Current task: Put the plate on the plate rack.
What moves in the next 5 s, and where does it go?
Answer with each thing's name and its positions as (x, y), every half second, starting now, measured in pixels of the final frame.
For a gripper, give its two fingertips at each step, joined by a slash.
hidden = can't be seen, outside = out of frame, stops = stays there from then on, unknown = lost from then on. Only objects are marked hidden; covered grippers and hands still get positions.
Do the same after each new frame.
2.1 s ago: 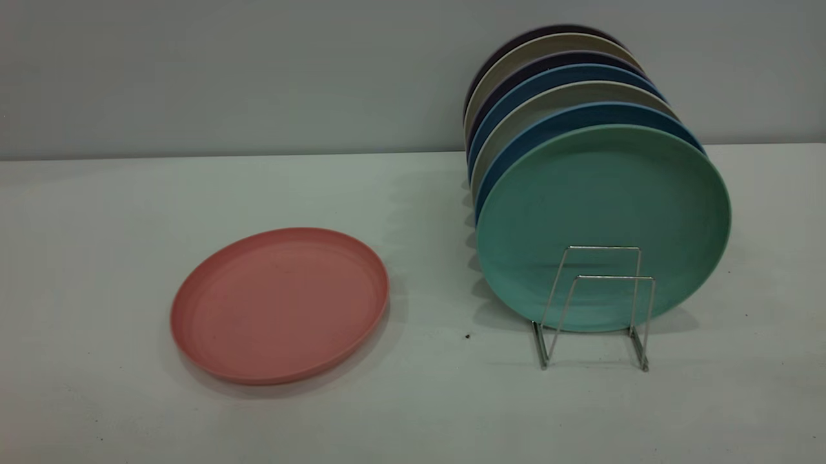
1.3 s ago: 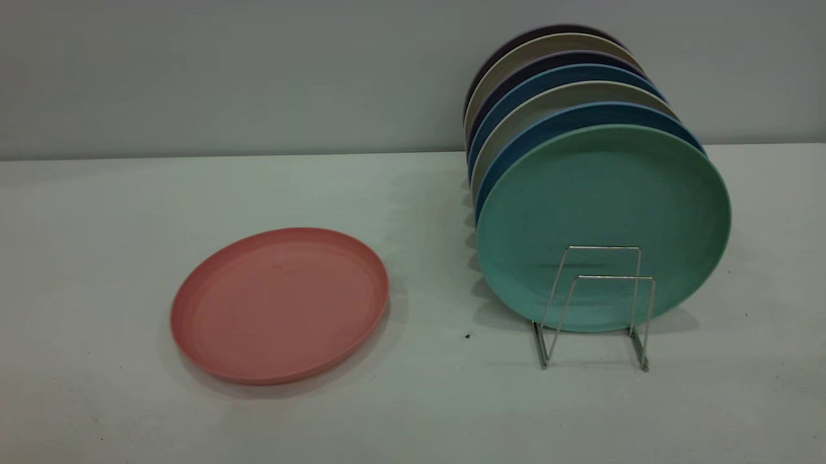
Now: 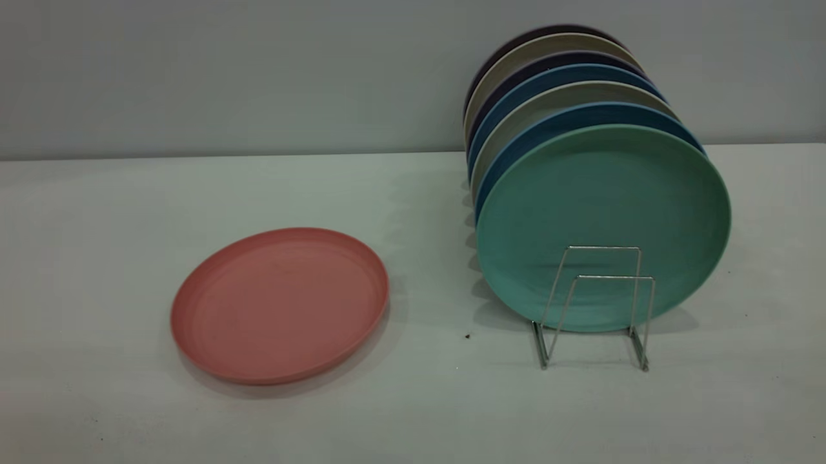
pink plate: (280, 305) (280, 305) (280, 305) (280, 305) (280, 305) (280, 305) (280, 305) (281, 305) (283, 307) (287, 310) (288, 227)
robot's left gripper: outside outside outside/(43, 132) (85, 238)/(131, 235) (140, 274)/(180, 269) (152, 283)/(192, 277) (158, 301)/(197, 294) (181, 292)/(208, 287) (184, 319)/(210, 314) (198, 313)/(201, 312) (190, 240)/(191, 240)

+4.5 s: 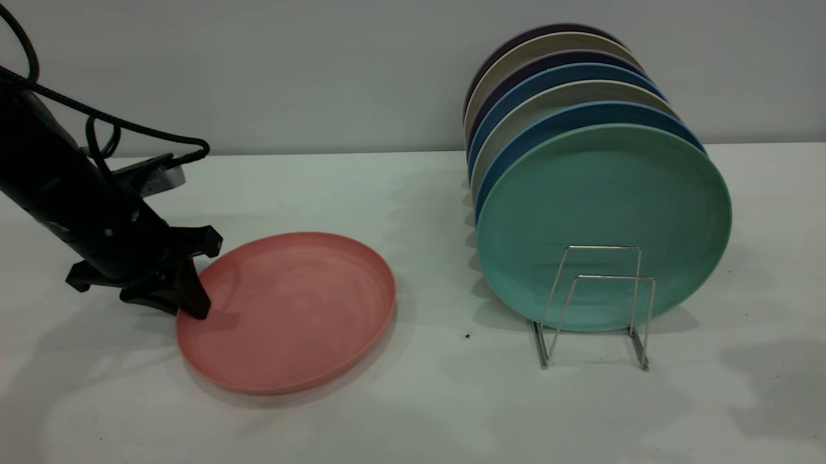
pink plate: (287, 313) (288, 231) (301, 142) (372, 34) (391, 20) (424, 43) (450, 96) (461, 125) (481, 139) (502, 148) (519, 132)
robot's left gripper: (197, 314)/(201, 313) (190, 245)/(192, 245) (207, 111)/(208, 111) (265, 5)/(266, 5) outside (323, 25)/(324, 25) (333, 77)/(334, 76) (347, 92)/(348, 91) (380, 119)/(381, 119) (380, 119)/(381, 118) (390, 106)/(392, 106)
robot's right gripper: outside outside (809, 137)/outside (703, 27)/(753, 24) outside outside outside (653, 49)/(683, 57) (642, 67)/(671, 75) (623, 69)/(649, 81) (609, 102)/(632, 115)

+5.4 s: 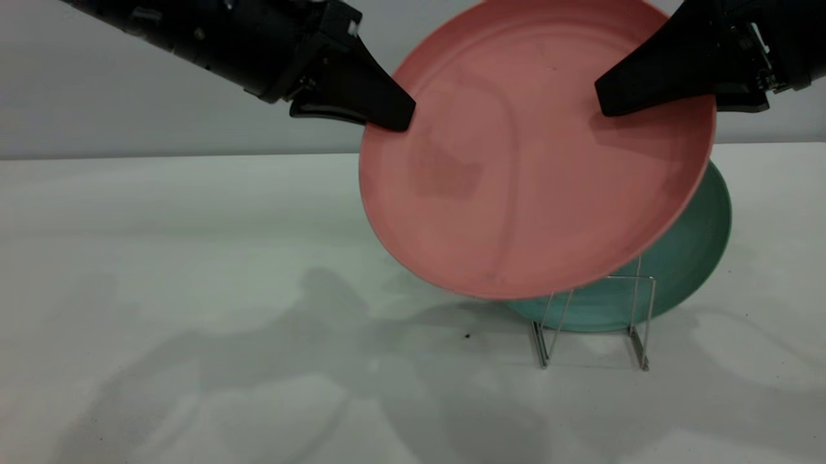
pink plate: (537, 144) (551, 150) (593, 180) (643, 154) (662, 150) (660, 125) (654, 106) (651, 114) (652, 120) (648, 133) (634, 159)
robot's left gripper: (407, 119)/(408, 118) (406, 120)/(412, 118) (394, 115)/(424, 104) (325, 86)/(353, 70) (317, 88)/(344, 73) stops
robot's right gripper: (602, 102)/(615, 111) (620, 118)/(626, 120) (653, 144)/(658, 143) (697, 103)/(703, 99) (715, 79)/(720, 73) (729, 38)/(732, 31) (683, 31)/(685, 21) (681, 44)/(682, 34) (681, 52)/(682, 42) (675, 68)/(676, 59) (660, 109)/(661, 101)

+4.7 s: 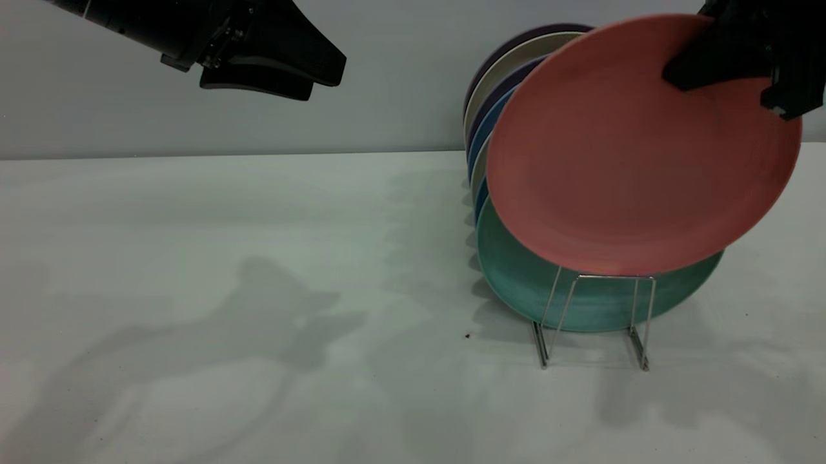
pink plate: (644, 146) (627, 169) (618, 188) (612, 223) (608, 249) (610, 261) stops
robot's left gripper: (313, 88)/(341, 73) (313, 88)/(341, 73) (313, 88)/(341, 73) (313, 88)/(341, 73) (313, 88)/(340, 74) (313, 88)/(340, 74) (298, 56)/(323, 40) outside outside outside outside
robot's right gripper: (670, 82)/(672, 73) (653, 112)/(654, 104) (643, 129)/(643, 121) (637, 150)/(638, 140) (636, 167)/(639, 126) (633, 172)/(635, 129) (678, 73)/(690, 29) outside outside outside outside

